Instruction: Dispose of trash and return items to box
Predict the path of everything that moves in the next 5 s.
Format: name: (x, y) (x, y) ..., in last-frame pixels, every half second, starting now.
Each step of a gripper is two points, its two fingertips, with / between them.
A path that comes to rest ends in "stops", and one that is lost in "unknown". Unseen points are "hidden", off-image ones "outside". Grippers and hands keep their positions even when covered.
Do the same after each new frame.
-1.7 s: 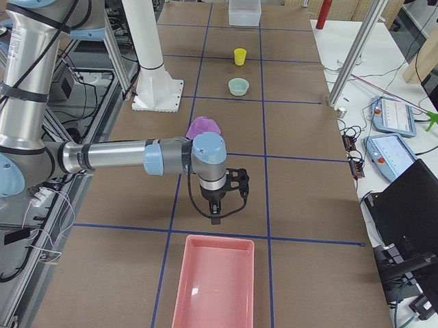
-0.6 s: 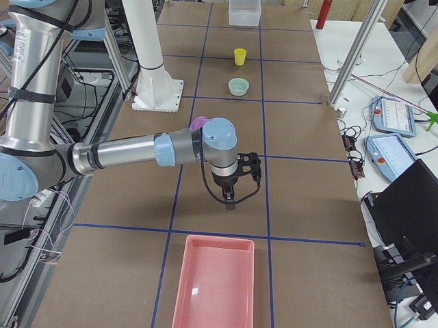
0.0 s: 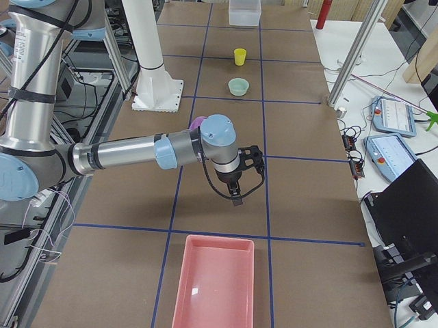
yellow cup: (240, 57) (240, 57) (240, 57) (240, 57) (240, 57) (240, 57) (240, 49) (240, 37) (242, 25) (246, 9) (247, 2)
robot's left gripper: outside outside (237, 17)/(237, 22) (237, 38)/(237, 44) (236, 42)/(236, 49) (236, 43)/(235, 49) (235, 47)/(235, 47) (236, 40)/(236, 40) (237, 12)/(237, 13) outside outside
robot's right gripper: (232, 180)/(238, 202) (236, 163)/(239, 184) (236, 153)/(238, 173) stops

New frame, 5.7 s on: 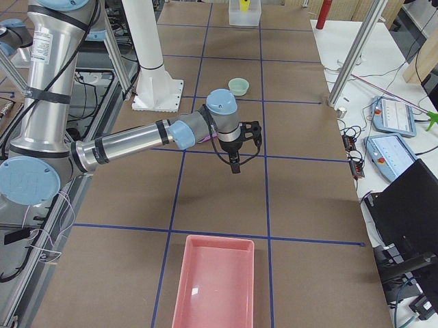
robot's left gripper: outside outside outside outside outside outside outside (242, 23)/(244, 28) (234, 53)/(237, 59) (231, 65)/(234, 72) (232, 75)/(234, 79)
robot's right gripper: (235, 152)/(237, 172) (235, 152)/(238, 171) (236, 152)/(238, 171) (236, 152)/(239, 171) (236, 152)/(239, 171) (235, 152)/(238, 171) (236, 151)/(238, 170) (236, 147)/(237, 167) (239, 140)/(238, 159) (237, 133)/(236, 150) (236, 132)/(235, 149)

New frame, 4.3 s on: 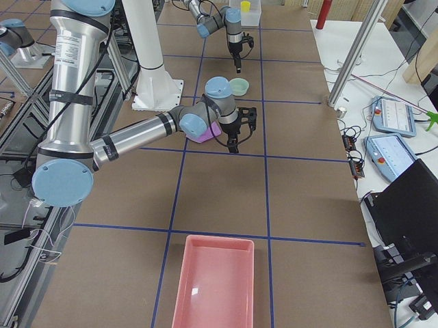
pale green bowl: (238, 86) (238, 86) (238, 85) (245, 69) (248, 44) (251, 19) (252, 4) (251, 5) (251, 5) (250, 8) (249, 11)
robot's left gripper: (232, 61)/(234, 69) (232, 72)/(233, 78) (233, 77)/(233, 78) (240, 62)/(240, 62) (241, 30)/(241, 30) (245, 3)/(245, 3) outside outside outside (246, 1)/(246, 2) (245, 4)/(245, 4)
robot's right gripper: (238, 135)/(237, 152) (236, 132)/(235, 149) (237, 132)/(235, 149) (237, 130)/(236, 147) (237, 118)/(237, 135) (236, 111)/(235, 127) (237, 106)/(237, 121) stops

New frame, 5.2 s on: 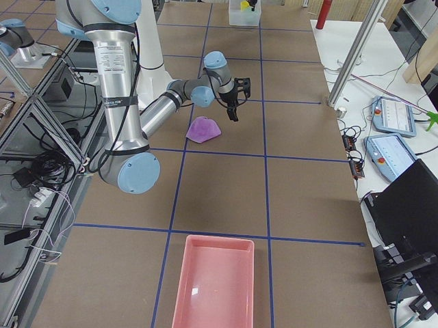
robot's left gripper: (246, 4)/(245, 4) outside outside outside outside outside outside outside stops
robot's right gripper: (236, 106)/(236, 121) (236, 104)/(235, 118) (235, 103)/(234, 118) (234, 103)/(233, 118) (232, 104)/(231, 118) (216, 106)/(214, 119) (201, 108)/(199, 120) (195, 109)/(191, 121) (199, 113)/(197, 121) (204, 116)/(203, 124) (203, 120)/(201, 127)

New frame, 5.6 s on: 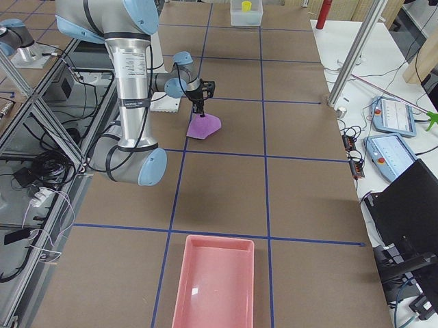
purple cloth: (203, 126) (216, 125) (228, 125) (237, 163) (229, 210) (220, 255) (213, 288) (211, 292) stops
robot's right gripper: (203, 116)/(203, 117) (209, 106)/(209, 106) (228, 115)/(228, 115) (239, 150)/(239, 150) (237, 201)/(237, 202) (219, 249)/(219, 250) (213, 273)/(214, 278) (228, 245)/(231, 269) (243, 208)/(243, 234) (237, 196)/(237, 219) (230, 199)/(230, 221)

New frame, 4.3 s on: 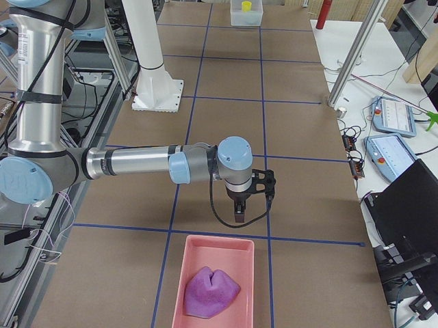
robot's right gripper: (242, 194)/(241, 218) (232, 200)/(232, 222) (227, 200)/(226, 223) (226, 203)/(225, 225) (225, 203)/(224, 226) (225, 203)/(224, 226) (225, 203)/(224, 226) stops

